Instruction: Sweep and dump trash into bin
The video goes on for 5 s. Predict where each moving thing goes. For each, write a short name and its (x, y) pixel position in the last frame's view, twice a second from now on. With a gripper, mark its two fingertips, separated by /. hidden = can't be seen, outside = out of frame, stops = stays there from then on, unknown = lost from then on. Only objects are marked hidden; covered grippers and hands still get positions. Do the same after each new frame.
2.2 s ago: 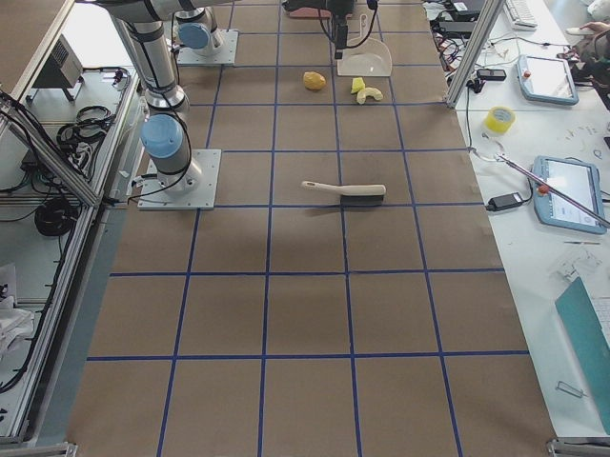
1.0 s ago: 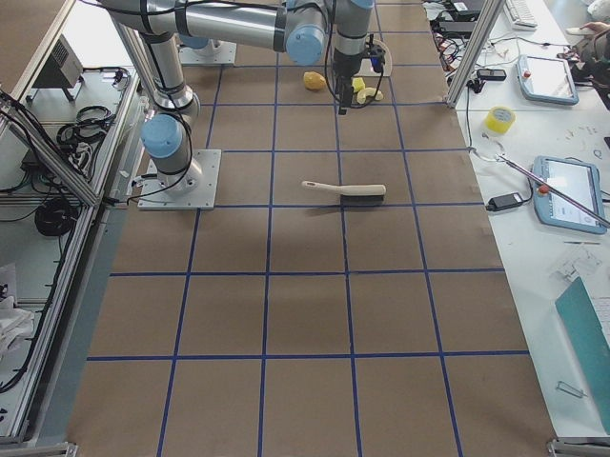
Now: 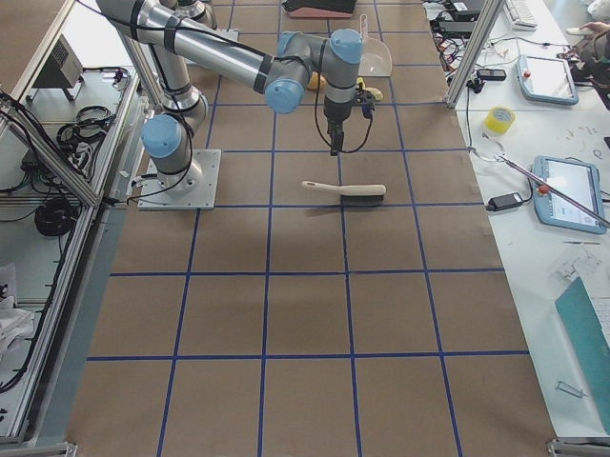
beige hand brush: (351, 192) (351, 192) (351, 192) (351, 192) (351, 192) (351, 192) (352, 190) (352, 188) (356, 157) (360, 123) (358, 110)
robot's left gripper: outside outside outside outside (346, 4)/(334, 13) (363, 18)/(344, 22) (372, 27)/(353, 29) (371, 31)/(353, 32) (365, 33)/(358, 33) stops
robot's right gripper: (331, 135)/(334, 155) (326, 161)/(327, 180) (322, 168)/(324, 187) (320, 176)/(322, 194) (320, 180)/(321, 195) (319, 185)/(319, 193) (318, 187)/(318, 193) (319, 184)/(320, 190) (324, 160)/(325, 166) (328, 121)/(328, 127) (327, 100)/(327, 105)

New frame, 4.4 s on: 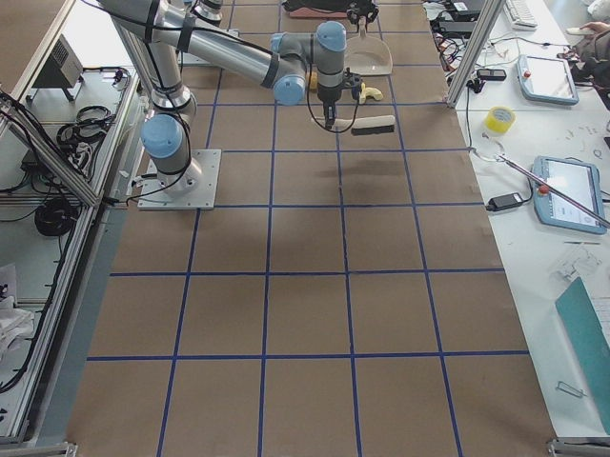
beige hand brush: (360, 125) (359, 111) (357, 98) (355, 94) (353, 86) (351, 78) (348, 64) (344, 59) (335, 63) (317, 69) (299, 75)
beige dustpan: (364, 53) (363, 54) (362, 55) (362, 55) (362, 56) (361, 56) (361, 56) (360, 54) (352, 52) (331, 55) (310, 57)
yellow sponge piece: (357, 85) (357, 85) (357, 85) (357, 83) (355, 75) (353, 67) (353, 57) hidden (344, 52) (325, 55) (307, 57)
pale curved bread piece: (370, 94) hidden hidden (369, 91) (368, 83) (367, 75) (367, 68) (366, 65) (358, 63) (338, 65) (318, 67)
robot's left gripper: (365, 32)/(359, 32) (364, 32)/(358, 33) (362, 34)/(356, 34) (361, 34)/(355, 34) (361, 34)/(354, 34) (361, 34)/(354, 34) (361, 33)/(354, 34) (362, 30)/(355, 31) (353, 27)/(346, 27) (328, 29)/(321, 28) (315, 33)/(308, 33)
robot's right gripper: (328, 125)/(328, 130) (327, 102)/(327, 107) (326, 91)/(326, 96) (327, 91)/(327, 96) (327, 87)/(327, 92) (326, 71)/(325, 76) (322, 53)/(320, 58) (319, 49)/(318, 53) (298, 54)/(296, 58) (272, 64)/(270, 68) (270, 65)/(269, 69)

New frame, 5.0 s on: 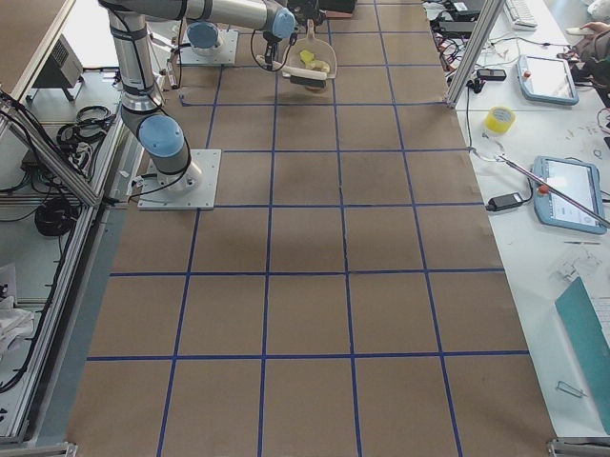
beige hand brush: (299, 75) (303, 73) (306, 71) (309, 69) (311, 67) (313, 66) (323, 69) (340, 89) (355, 131) (369, 168) (370, 176)
beige dustpan: (310, 57) (311, 56) (311, 56) (313, 54) (315, 52) (318, 51) (326, 39) (335, 24) hidden hidden hidden
pale curved bread piece: (318, 67) (320, 65) (321, 63) (322, 61) (325, 59) (327, 56) (328, 55) hidden hidden hidden hidden
orange potato-shaped lump: (315, 81) (317, 74) (319, 66) (322, 61) (326, 58) (330, 55) (339, 45) (347, 32) hidden hidden hidden
robot's left gripper: (315, 33)/(308, 33) (314, 32)/(308, 32) (315, 31)/(309, 31) (317, 30)/(310, 30) (318, 29)/(312, 29) (319, 28)/(312, 29) (324, 16)/(317, 17) outside outside outside outside
robot's right gripper: (270, 65)/(269, 69) (276, 71)/(275, 75) (283, 66)/(281, 71) (279, 46)/(277, 51) (275, 47)/(273, 51) (280, 56)/(278, 60) (297, 64)/(296, 68) (326, 93)/(326, 98) (339, 131)/(339, 136) (335, 161)/(335, 167) (337, 173)/(337, 179)

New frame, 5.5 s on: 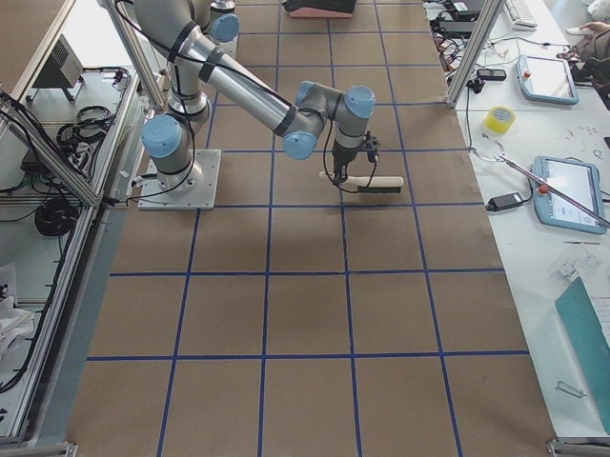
robot's left gripper: outside outside outside outside outside (378, 9)/(371, 10) (370, 25)/(363, 25) (368, 33)/(361, 33) (374, 30)/(357, 31) (367, 9)/(348, 15) outside
robot's right gripper: (335, 179)/(335, 185) (334, 182)/(334, 188) (333, 182)/(334, 188) (333, 182)/(334, 189) (333, 181)/(334, 191) (332, 181)/(333, 191) (330, 180)/(330, 190) (330, 178)/(330, 189) (329, 176)/(329, 187) (337, 165)/(338, 178) (347, 122)/(349, 136)

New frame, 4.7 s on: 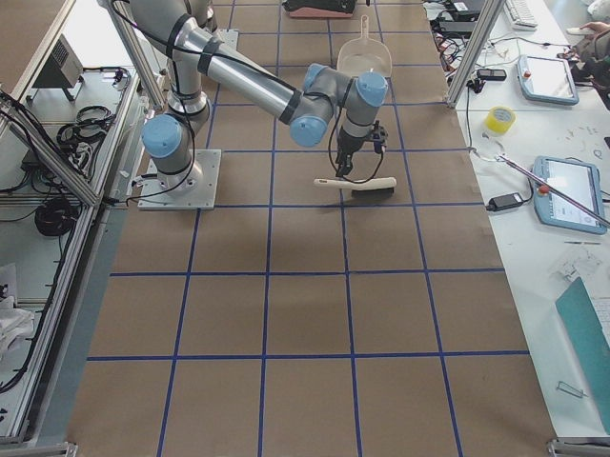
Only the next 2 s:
robot's left gripper: outside/(339, 6) outside outside outside outside
robot's right gripper: (342, 153)/(343, 166) (343, 97)/(347, 109) (331, 67)/(335, 78) (332, 56)/(339, 74) (337, 54)/(341, 73)

